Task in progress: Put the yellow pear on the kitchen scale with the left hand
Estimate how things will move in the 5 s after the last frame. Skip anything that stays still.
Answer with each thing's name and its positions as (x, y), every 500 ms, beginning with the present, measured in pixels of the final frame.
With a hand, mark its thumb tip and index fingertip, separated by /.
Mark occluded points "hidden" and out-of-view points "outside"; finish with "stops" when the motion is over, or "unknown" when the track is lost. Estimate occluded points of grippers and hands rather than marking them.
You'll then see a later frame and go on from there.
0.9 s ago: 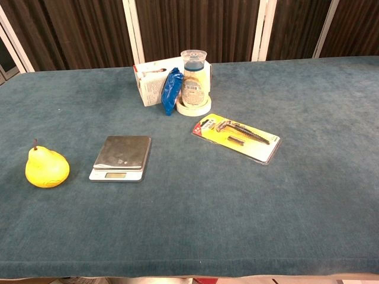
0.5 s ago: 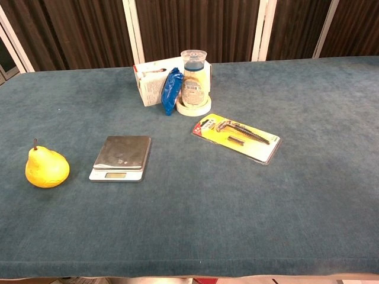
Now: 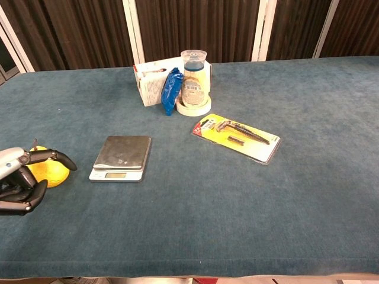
yellow pear: (47, 167) (47, 167) (47, 167) (47, 167) (49, 165) (49, 166) (48, 166) (48, 166) (47, 166) (44, 138) (88, 98)
left robot hand: (45, 181)/(75, 169) (73, 188)/(95, 167) (75, 191)/(96, 176) (74, 190)/(96, 175) (76, 191)/(97, 175) (81, 180)/(103, 159) (28, 139)/(45, 115) (34, 151)/(46, 106) (51, 169)/(60, 133) (51, 142)/(56, 122) (95, 100)/(98, 84)

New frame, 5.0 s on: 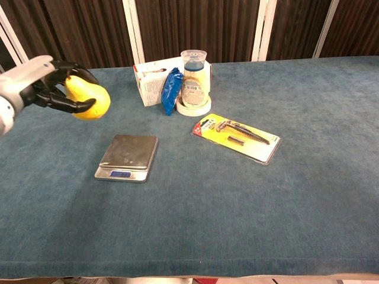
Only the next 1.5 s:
yellow pear: (88, 98) (117, 130) (126, 135) (132, 137)
left robot hand: (95, 100)/(98, 84) (124, 134)/(127, 118) (131, 139)/(132, 106) (134, 141)/(134, 100)

